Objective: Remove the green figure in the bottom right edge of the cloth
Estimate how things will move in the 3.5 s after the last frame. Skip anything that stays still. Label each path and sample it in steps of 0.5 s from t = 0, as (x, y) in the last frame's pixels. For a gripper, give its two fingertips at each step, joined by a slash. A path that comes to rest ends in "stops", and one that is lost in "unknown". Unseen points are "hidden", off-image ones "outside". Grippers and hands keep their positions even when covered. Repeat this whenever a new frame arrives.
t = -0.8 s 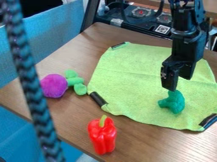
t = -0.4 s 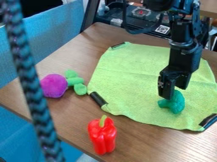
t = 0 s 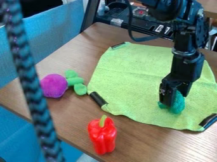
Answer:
green toy broccoli: (173, 102) (174, 103) (187, 98) hidden hidden hidden hidden hidden
black robot gripper: (168, 106)/(183, 96) (168, 111)/(182, 101) (179, 106)/(192, 96) outside outside outside outside outside

